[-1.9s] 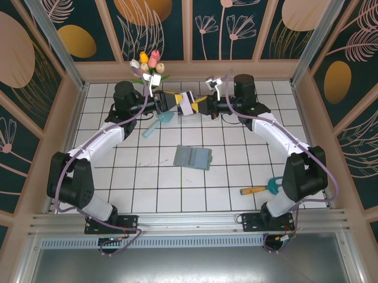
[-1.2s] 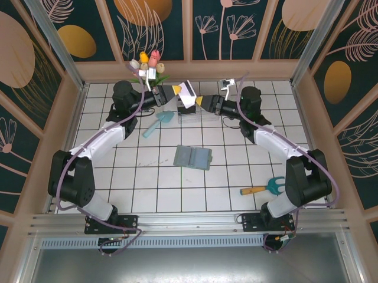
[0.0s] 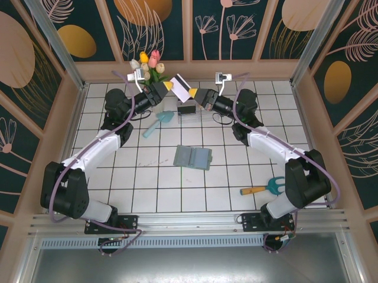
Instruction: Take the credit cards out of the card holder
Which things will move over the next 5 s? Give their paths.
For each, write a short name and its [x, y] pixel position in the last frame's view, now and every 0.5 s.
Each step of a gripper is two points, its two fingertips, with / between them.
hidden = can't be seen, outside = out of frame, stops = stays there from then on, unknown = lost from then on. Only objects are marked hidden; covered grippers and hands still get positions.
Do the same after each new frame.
white card with black stripe: [181, 88] [192, 91] [191, 91] [191, 91] [188, 92] stops
robot's left gripper: [171, 84]/[171, 83] [148, 106]/[158, 98] [139, 119]/[150, 109] [140, 123]/[152, 114] [138, 124]/[151, 116] [139, 126]/[153, 118] [141, 128]/[154, 120] [142, 130]/[155, 122] [144, 132]/[157, 123] stops
robot's right gripper: [191, 90]/[191, 90] [200, 90]/[200, 90] [201, 92]/[201, 92] [197, 88]/[197, 87] [193, 90]/[193, 89] [190, 91]/[190, 90] [190, 90]/[190, 90] [190, 90]/[190, 90] [190, 90]/[190, 90] [191, 90]/[191, 90] [193, 92]/[193, 90]

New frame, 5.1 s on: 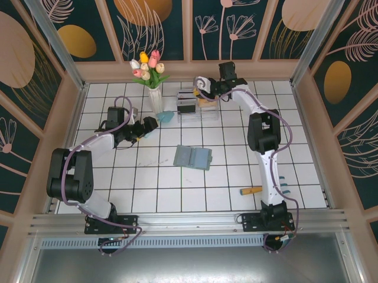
robot's left gripper: [145, 133]/[157, 124] [145, 133]/[157, 124] [145, 132]/[158, 124] [142, 130]/[155, 122] [155, 136]/[169, 131] [166, 147]/[177, 143] [175, 154]/[184, 150] [178, 154]/[185, 151] [180, 157]/[186, 154] [180, 156]/[185, 153] [185, 151]/[188, 150]
robot's right gripper: [194, 92]/[194, 90] [192, 93]/[193, 88] [192, 92]/[193, 86] [195, 93]/[197, 87] [192, 110]/[198, 106] [193, 141]/[199, 143] [195, 155]/[202, 157] [198, 152]/[204, 154] stops

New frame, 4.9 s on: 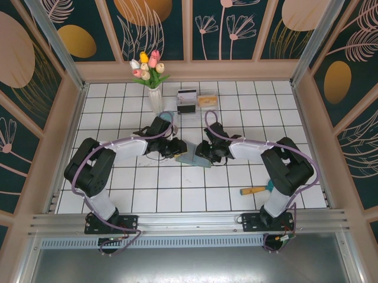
black credit card: hidden hidden hidden hidden [193, 152] [191, 152] [184, 153] [181, 154] stops
robot's left gripper: [183, 152]/[187, 150] [190, 150]/[192, 149] [191, 151]/[193, 150] [191, 152]/[193, 151] [189, 153]/[191, 152] [188, 152]/[189, 151] [180, 154]/[182, 153] [172, 149]/[176, 148] [175, 152]/[176, 152] stops
robot's right gripper: [196, 152]/[202, 154] [196, 149]/[201, 151] [193, 146]/[198, 150] [193, 146]/[199, 149] [199, 149]/[202, 150] [201, 150]/[202, 150] [201, 146]/[206, 148] [192, 140]/[197, 141] [187, 147]/[189, 148] stops

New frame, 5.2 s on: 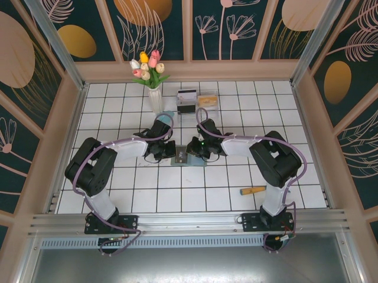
black credit card: [181, 154] [181, 154] [181, 154] [184, 154] [185, 155] [185, 155] [185, 155] [185, 155] [189, 155] [195, 142] [199, 128]
robot's left gripper: [174, 153]/[174, 153] [174, 153]/[174, 153] [174, 153]/[174, 153] [173, 153]/[174, 153] [175, 152]/[175, 152] [181, 152]/[181, 152] [179, 154]/[180, 154] [179, 154]/[180, 154] [178, 154]/[181, 154] [175, 149]/[182, 148] [168, 120]/[181, 116]
robot's right gripper: [186, 150]/[187, 150] [185, 151]/[187, 152] [185, 151]/[186, 152] [188, 151]/[188, 151] [189, 151]/[191, 152] [189, 152]/[192, 153] [189, 152]/[192, 153] [187, 152]/[190, 153] [191, 152]/[191, 153] [198, 141]/[198, 141] [201, 120]/[201, 120]

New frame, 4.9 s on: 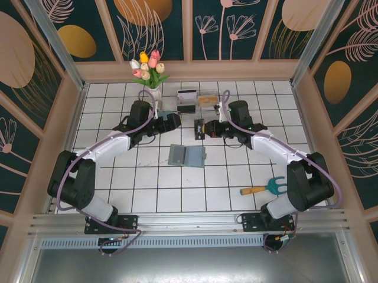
black credit card: [200, 129] [196, 122] [193, 114] [189, 107] [187, 101] [184, 95] [184, 91] [187, 91] [189, 108] stops
robot's left gripper: [167, 125]/[181, 120] [173, 107]/[184, 107] [183, 100]/[185, 101] [184, 98]/[184, 98] [177, 86]/[177, 86] [174, 84]/[174, 84] [172, 87]/[172, 87] [150, 107]/[159, 97] [135, 128]/[145, 116] [139, 132]/[150, 121] [143, 132]/[153, 121]
robot's right gripper: [202, 126]/[202, 126] [195, 105]/[195, 105] [193, 106]/[193, 106] [193, 104]/[196, 102] [194, 99]/[198, 100] [192, 93]/[193, 94] [191, 95]/[191, 95] [194, 92]/[195, 92] [195, 106]/[195, 106] [192, 108]/[192, 107] [194, 104]/[194, 104]

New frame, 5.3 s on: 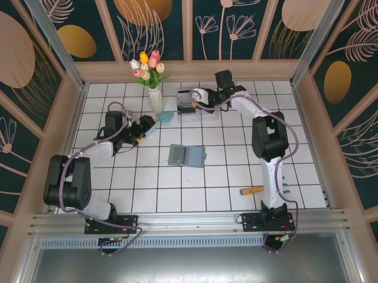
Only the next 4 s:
robot's left gripper: [145, 133]/[155, 122] [150, 130]/[158, 119] [150, 131]/[158, 119] [150, 131]/[158, 120] [150, 131]/[158, 120] [153, 139]/[165, 130] [163, 146]/[177, 140] [170, 154]/[184, 148] [171, 156]/[184, 151]
robot's right gripper: [192, 103]/[192, 103] [191, 103]/[191, 103] [191, 105]/[191, 104] [191, 108]/[191, 104] [190, 107]/[190, 103] [194, 108]/[196, 103] [207, 114]/[216, 115] [200, 139]/[207, 144] [191, 146]/[197, 150]

